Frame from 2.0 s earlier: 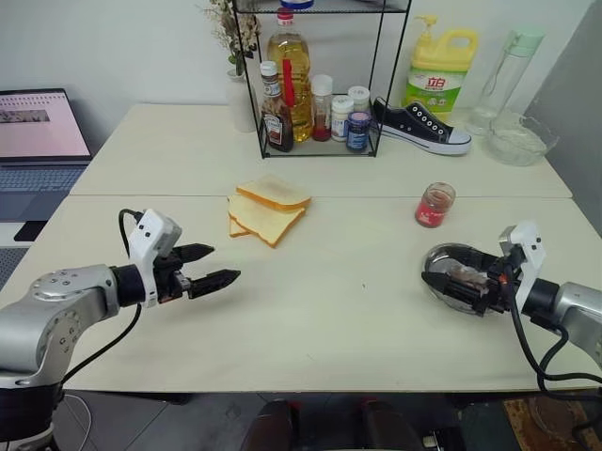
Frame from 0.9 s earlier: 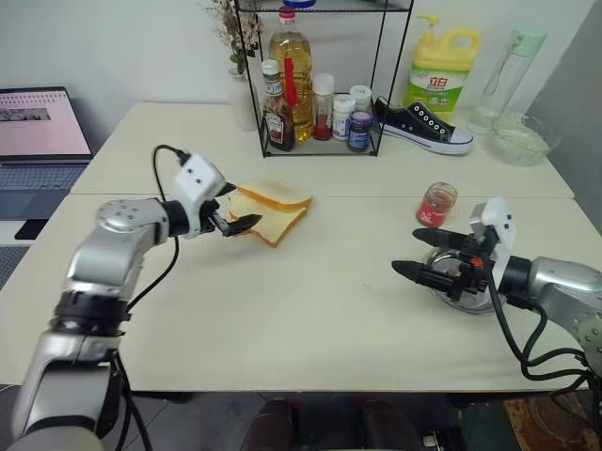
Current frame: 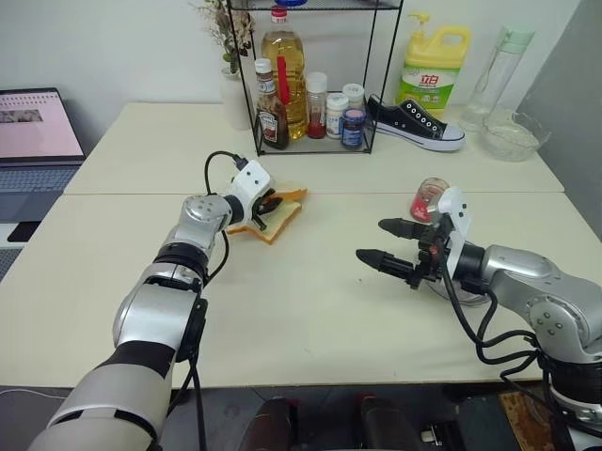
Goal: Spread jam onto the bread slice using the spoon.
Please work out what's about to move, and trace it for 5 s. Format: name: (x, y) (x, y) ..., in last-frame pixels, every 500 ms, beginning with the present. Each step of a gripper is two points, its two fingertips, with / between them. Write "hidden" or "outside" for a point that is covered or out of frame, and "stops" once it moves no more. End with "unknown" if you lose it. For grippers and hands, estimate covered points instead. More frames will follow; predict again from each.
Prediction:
white bread slice: (272, 190) (314, 179) (336, 299) stops
metal spoon: hidden hidden hidden (478, 269) (482, 271) (482, 271) (485, 273) (483, 271) (483, 270) (486, 250) (483, 184)
left gripper: (283, 198)/(277, 191) (311, 179)/(305, 173) (325, 317)/(325, 310) (311, 310)/(314, 305) (335, 297)/(332, 265) (365, 291)/(354, 246) (403, 273)/(384, 230) (403, 269)/(382, 227) (403, 268)/(382, 226) (399, 261)/(377, 220) (386, 228)/(363, 191)
right gripper: (356, 253)/(377, 223) (365, 251)/(386, 221) (380, 300)/(388, 263) (372, 312)/(382, 275) (419, 301)/(436, 283) (472, 296)/(489, 292) (515, 275)/(511, 257) (516, 273)/(510, 254) (511, 268)/(506, 256) (515, 244)/(513, 237) (506, 167)/(504, 161)

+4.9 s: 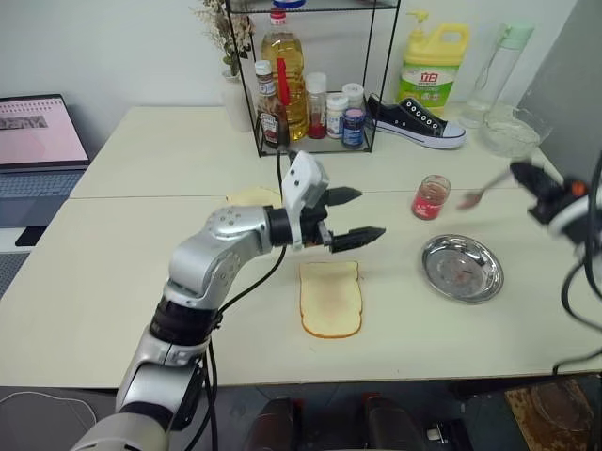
metal spoon: (486, 187) (467, 171) (449, 180) (448, 177) (456, 174) (457, 174) (452, 176) (447, 179) (446, 178) (450, 172) (452, 174)
left gripper: (386, 230)/(363, 194) (386, 218)/(362, 182) (383, 215)/(357, 179) stops
right gripper: (513, 171)/(511, 164) (481, 153)/(479, 146) (452, 167)/(451, 162) (458, 163)/(456, 157) (478, 158)/(476, 152) (479, 158)/(477, 152) (468, 160)/(466, 154) (456, 163)/(454, 156) (460, 164)/(459, 158) (473, 159)/(471, 152) (477, 160)/(475, 154)

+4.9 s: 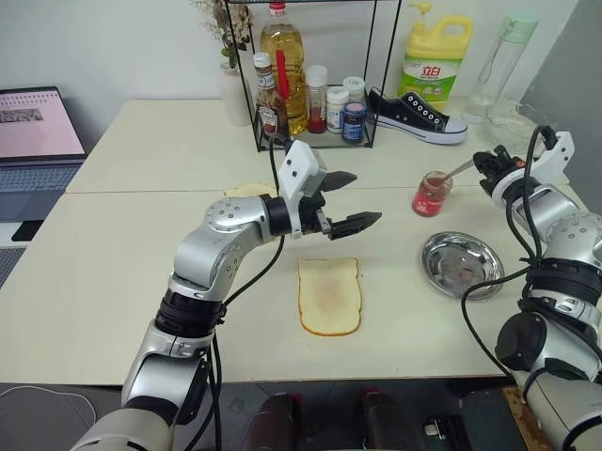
metal spoon: (451, 174) (453, 173) (462, 171) (470, 148) (361, 187) (344, 241) (338, 269) (344, 263) (348, 252) (345, 260) (341, 277)
left gripper: (382, 214)/(357, 177) (383, 215)/(358, 178) (383, 215)/(358, 178) (371, 220)/(349, 181) (297, 280)/(280, 241) (292, 319)/(276, 275) (290, 335)/(275, 288) (292, 333)/(278, 286) (293, 327)/(280, 281) stops
right gripper: (476, 161)/(474, 154) (479, 159)/(477, 152) (494, 159)/(492, 151) (504, 143)/(502, 134) (392, 166)/(390, 159) (359, 220)/(357, 214) (343, 248)/(343, 242) (346, 244)/(346, 238) (353, 233)/(352, 227) (360, 236)/(358, 232) (354, 253)/(353, 249)

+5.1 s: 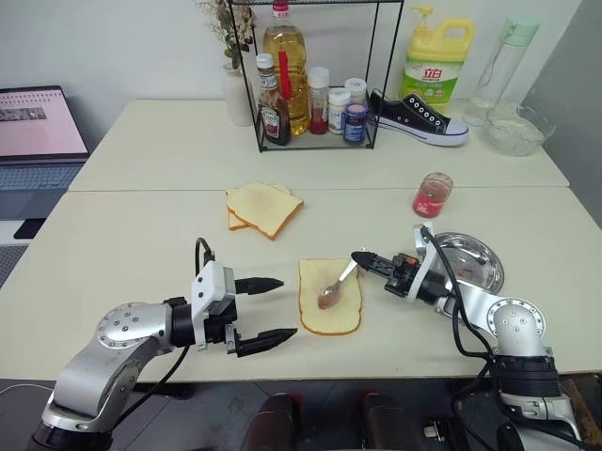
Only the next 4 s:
metal spoon: (340, 281) (347, 271) (348, 256) (367, 239) (386, 221) (434, 208) (474, 247) (492, 259) (486, 263)
left gripper: (298, 329)/(285, 283) (299, 331)/(286, 284) (301, 333)/(288, 285) (311, 313)/(299, 264) (322, 294)/(311, 243) (357, 262)/(347, 213) (385, 274)/(381, 229) (390, 276)/(388, 231) (391, 272)/(390, 227)
right gripper: (353, 257)/(352, 253) (360, 248)/(358, 243) (362, 234)/(360, 229) (385, 217)/(383, 212) (408, 200)/(407, 194) (463, 190)/(461, 183) (503, 237)/(501, 230) (524, 255)/(522, 249) (529, 269)/(526, 244)

